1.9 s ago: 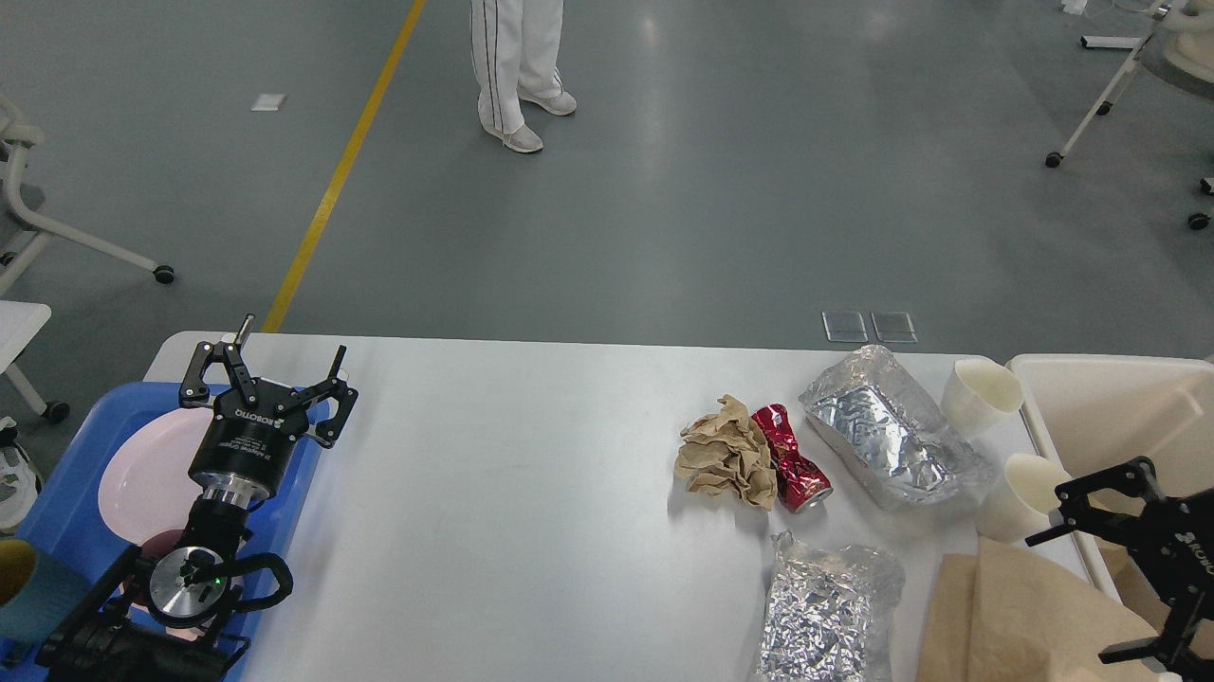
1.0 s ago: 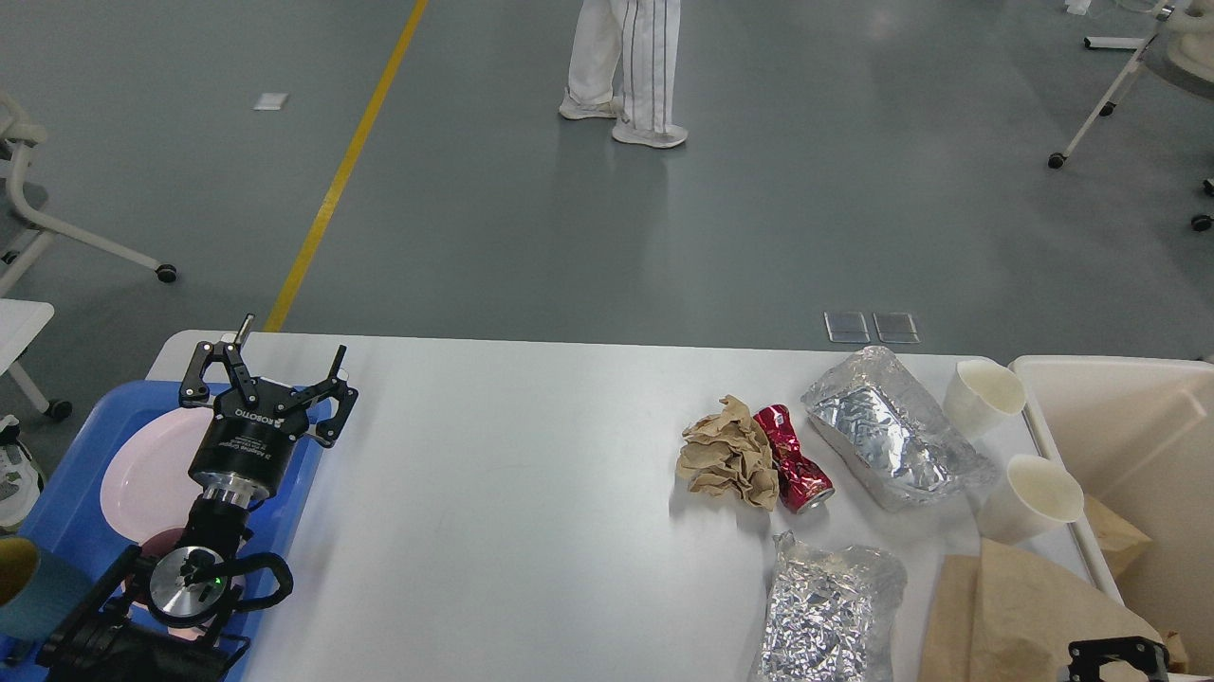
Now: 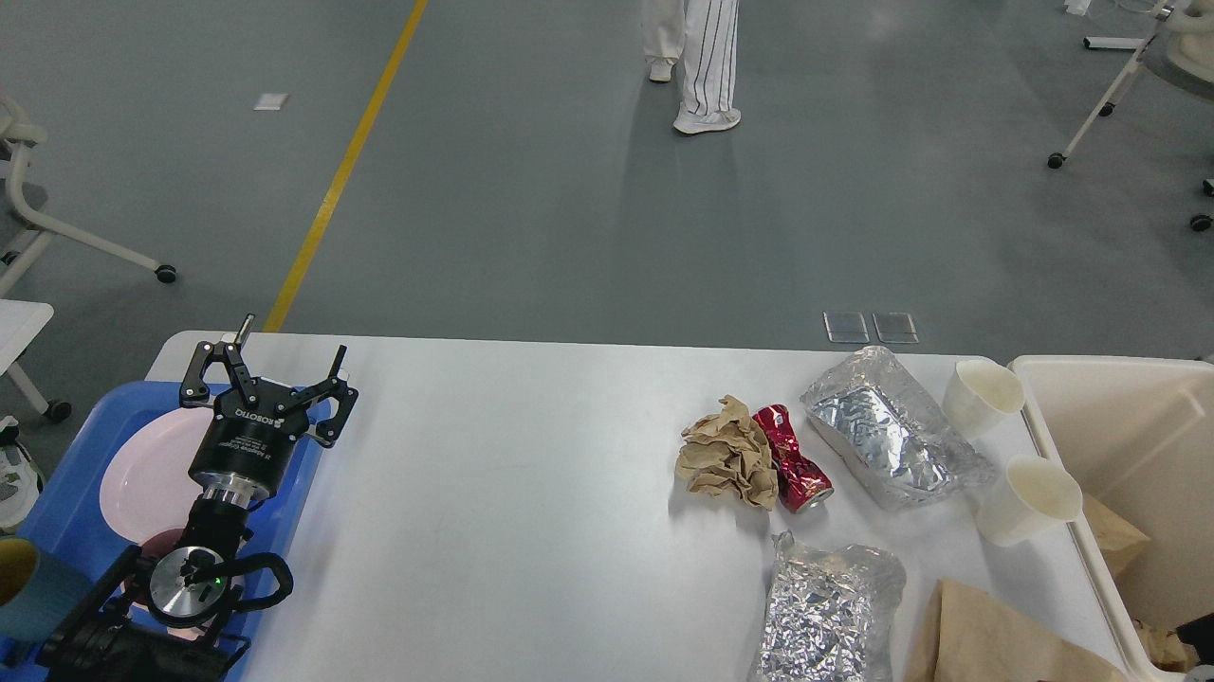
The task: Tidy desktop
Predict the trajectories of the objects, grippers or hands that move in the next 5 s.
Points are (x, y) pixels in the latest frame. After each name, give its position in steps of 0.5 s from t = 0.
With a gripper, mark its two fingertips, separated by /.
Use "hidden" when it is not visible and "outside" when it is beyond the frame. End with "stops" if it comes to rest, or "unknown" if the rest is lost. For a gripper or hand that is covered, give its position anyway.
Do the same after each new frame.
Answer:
brown paper bag: (1017, 667) (996, 656) (1034, 652) (1106, 643) (1135, 491) (1206, 411) (1204, 469) (1167, 563) (1165, 564) (1161, 563) (1155, 572)
robot's right gripper: outside outside outside outside outside outside outside outside outside (1188, 571)/outside outside

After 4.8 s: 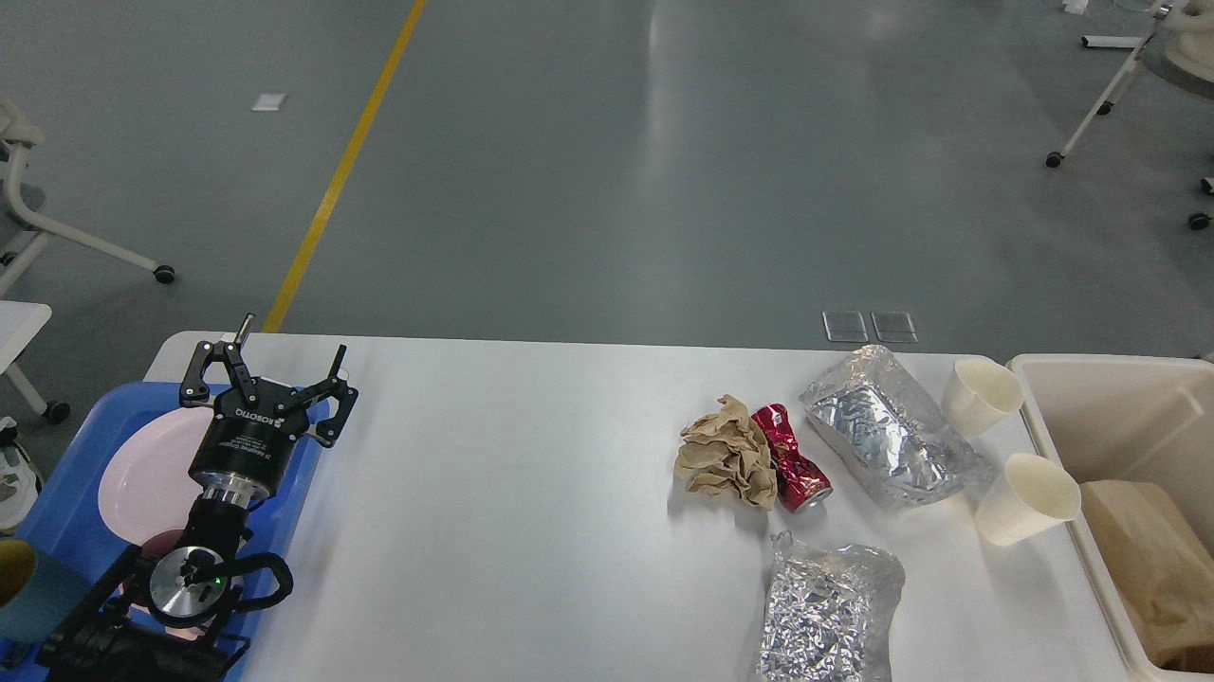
crinkled foil sheet: (827, 618) (827, 618) (827, 618) (827, 618) (827, 618) (827, 618) (827, 618) (831, 620) (827, 629) (825, 603) (874, 478)
robot's right gripper: outside (1195, 419)/outside (1069, 358)/(1200, 372) (865, 431)/(972, 455) (876, 485)/(977, 510) (881, 590)/(969, 613) (844, 628)/(910, 649) (875, 650)/(875, 650) (868, 659)/(868, 659) (883, 625)/(883, 625) (935, 474)/(935, 474)

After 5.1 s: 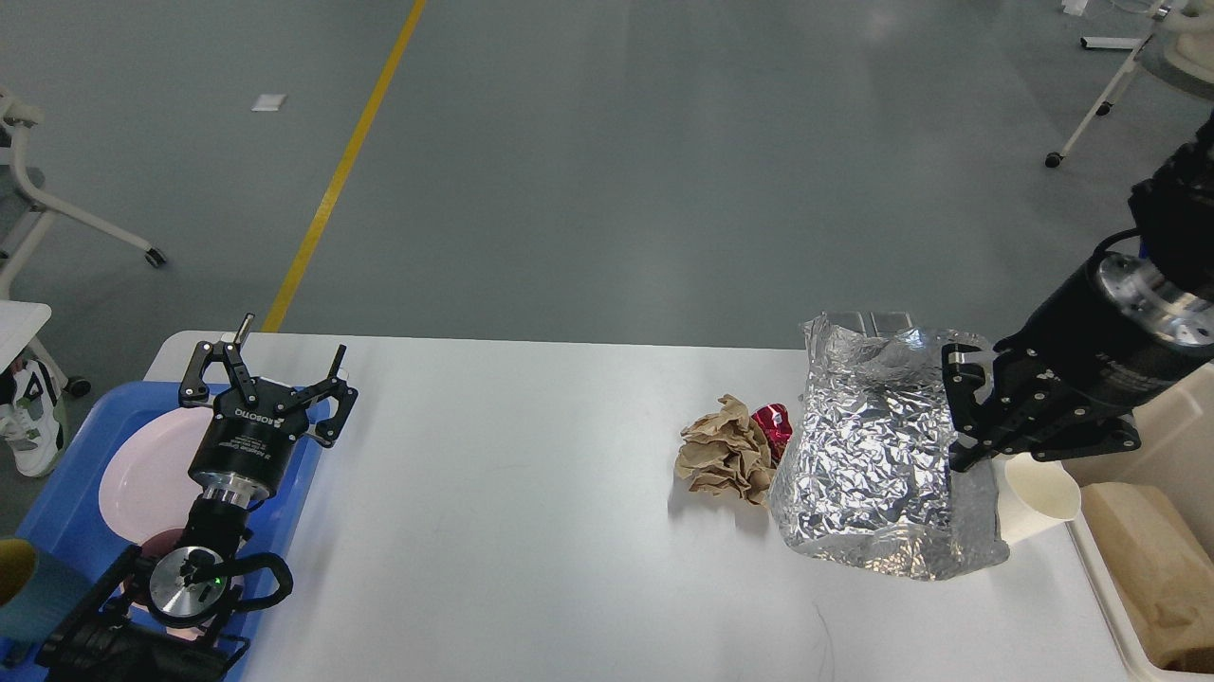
crinkled foil sheet: (886, 451) (1056, 374) (1159, 453) (1201, 530) (1185, 579) (1183, 585) stops
robot's right gripper: (948, 461)/(948, 461) (1135, 388)/(1135, 388) outside outside outside outside outside (1075, 341)/(1186, 364) (895, 378)/(1018, 379) (867, 398)/(969, 407) (819, 436)/(894, 419)

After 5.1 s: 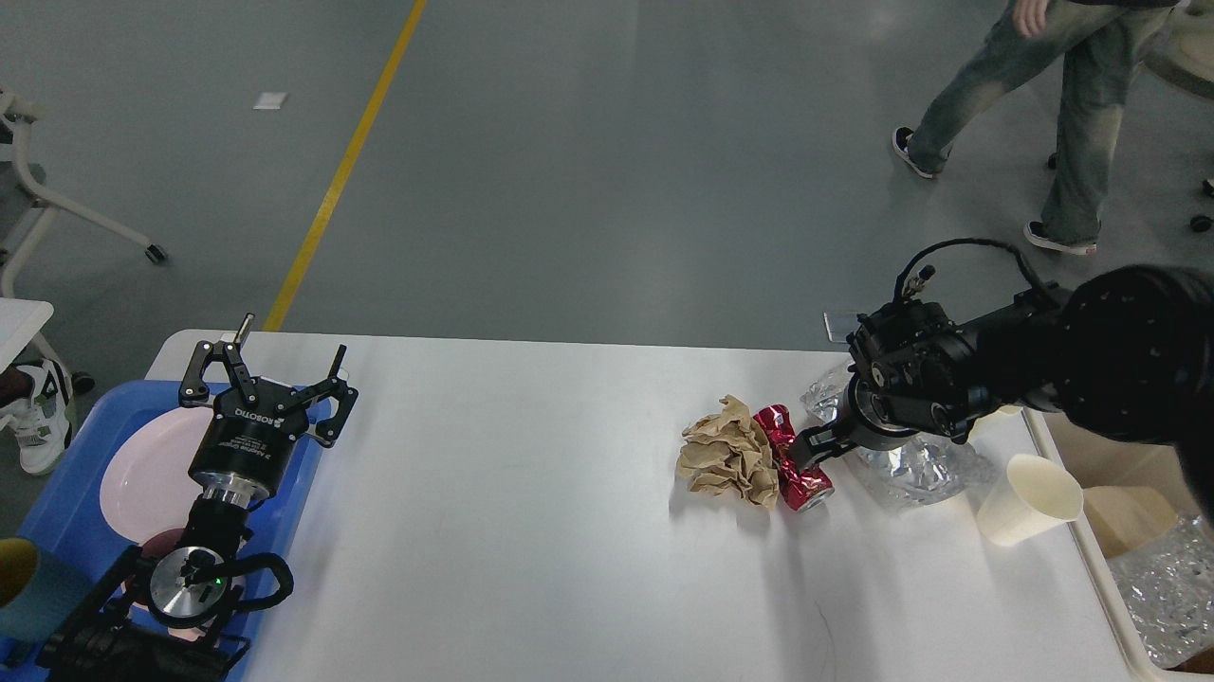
aluminium foil tray: (895, 430) (895, 430) (896, 426) (899, 425) (901, 431) (877, 379) (948, 262) (1008, 272) (1079, 289) (1212, 407) (1212, 515)
white paper cup: (1028, 500) (1028, 500) (1025, 502) (1029, 509) (1066, 584) stops
robot's right gripper: (809, 449)/(880, 427) (840, 479)/(903, 448) (851, 479)/(891, 461) (877, 471)/(877, 471) (844, 451)/(844, 451) (793, 375)/(793, 375) (864, 238)/(864, 238) (894, 231)/(894, 231) (1023, 264)/(1023, 264) (1203, 380)/(1203, 380) outside

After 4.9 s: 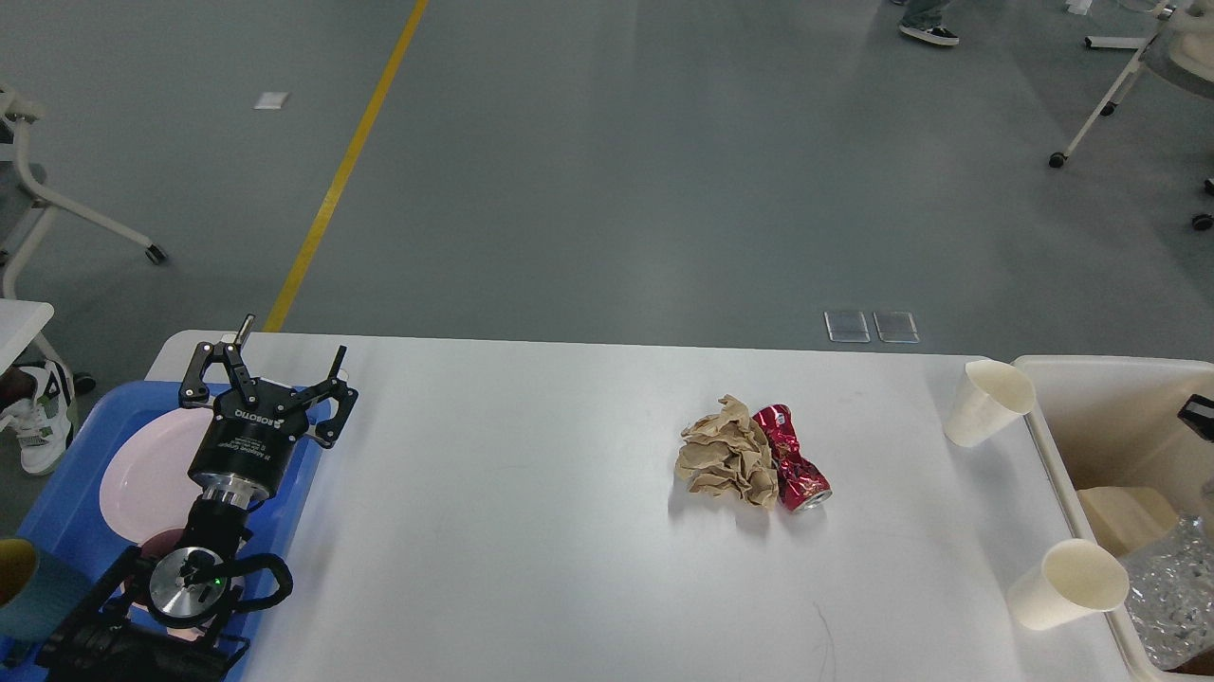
aluminium foil tray: (1212, 511) (1212, 530) (1205, 549) (1196, 568) stops
robot's right gripper: outside (1178, 536)/(1178, 536) (1126, 499)/(1209, 546) (1120, 473)/(1201, 519) (1101, 411)/(1196, 443) (970, 347)/(1081, 364) (908, 336)/(1031, 342) (914, 340)/(1034, 348) (960, 305)/(1056, 340) (986, 359)/(1056, 407) (1012, 376)/(1074, 425)

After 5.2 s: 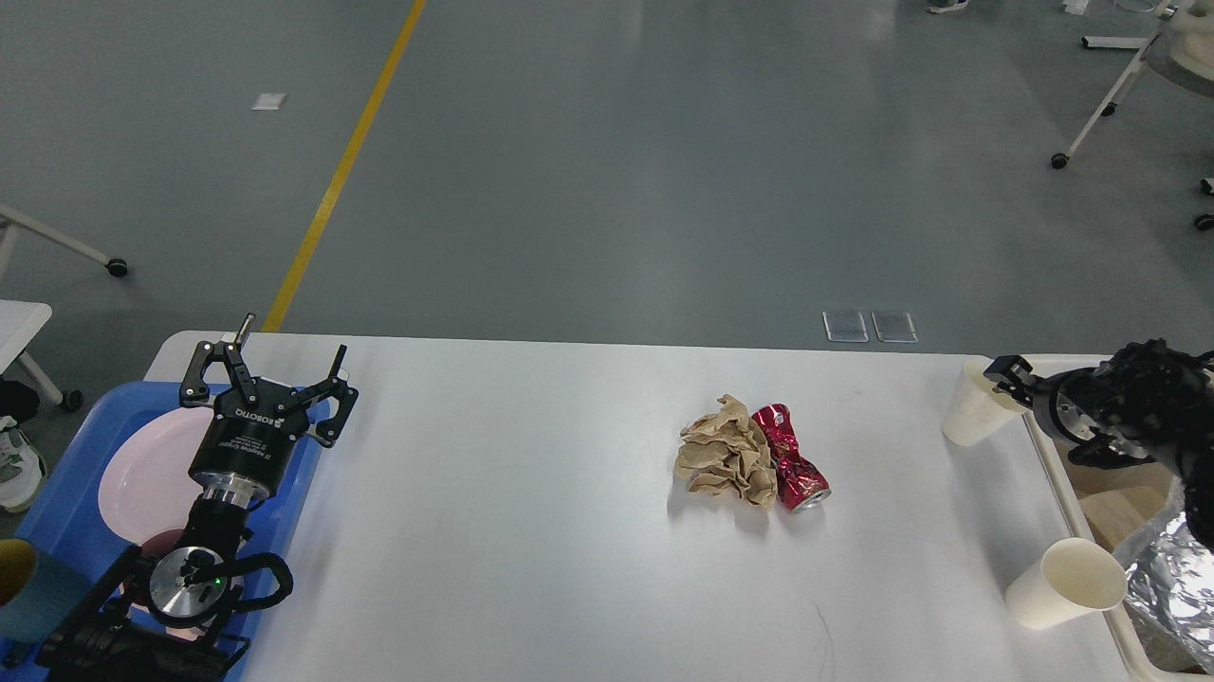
white paper cup: (984, 402) (984, 405) (986, 409) (988, 413) (969, 398) (944, 373) (919, 348) (1018, 378) (1149, 421) hidden (1174, 566)
robot's right gripper: (1002, 385)/(1062, 432) (1001, 399)/(1037, 428) (996, 411)/(1021, 431) (998, 435)/(998, 435) (998, 419)/(998, 419) (972, 342)/(972, 342) (952, 368)/(952, 368) (983, 369)/(983, 369) (1166, 404)/(1166, 404) outside outside

